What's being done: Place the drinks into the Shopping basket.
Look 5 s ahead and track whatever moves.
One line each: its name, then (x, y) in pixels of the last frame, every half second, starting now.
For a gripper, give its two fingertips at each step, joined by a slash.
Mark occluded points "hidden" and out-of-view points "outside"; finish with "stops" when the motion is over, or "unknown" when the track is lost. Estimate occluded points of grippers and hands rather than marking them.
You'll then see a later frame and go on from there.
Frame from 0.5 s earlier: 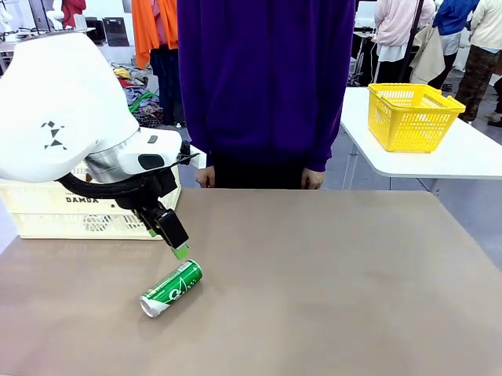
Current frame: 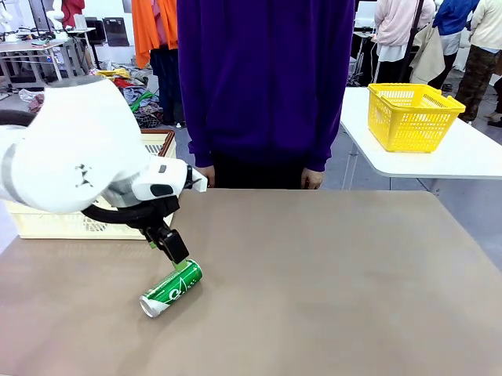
green soda can: (171, 288) (171, 288) (171, 288) (173, 289) (177, 288) (156, 237) (115, 179) (69, 134) (61, 128) (50, 140) (50, 145)
robot's left gripper: (180, 266)/(158, 244) (190, 292)/(167, 268) (184, 309)/(161, 285) (185, 311)/(165, 290) (183, 308)/(173, 297) (182, 276)/(172, 268) (101, 158)/(86, 156) (95, 157)/(80, 155) (87, 148)/(72, 148) (71, 154)/(59, 154) (69, 159)/(58, 160)

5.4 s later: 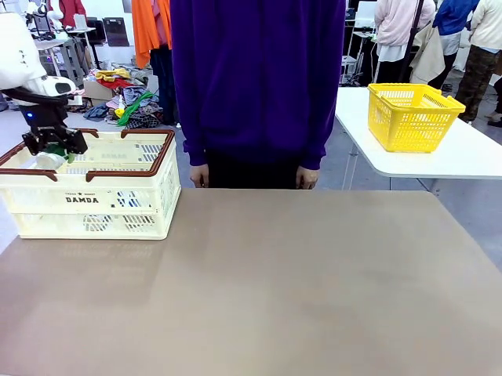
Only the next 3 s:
green soda can: (55, 155) (61, 164) (66, 172) (75, 210) (76, 220) stops
robot's left gripper: (73, 167)/(62, 167) (84, 184)/(72, 183) (83, 186)/(70, 186) (88, 179)/(62, 179) (89, 167)/(57, 167) (104, 120)/(73, 136) (15, 102)/(16, 146)

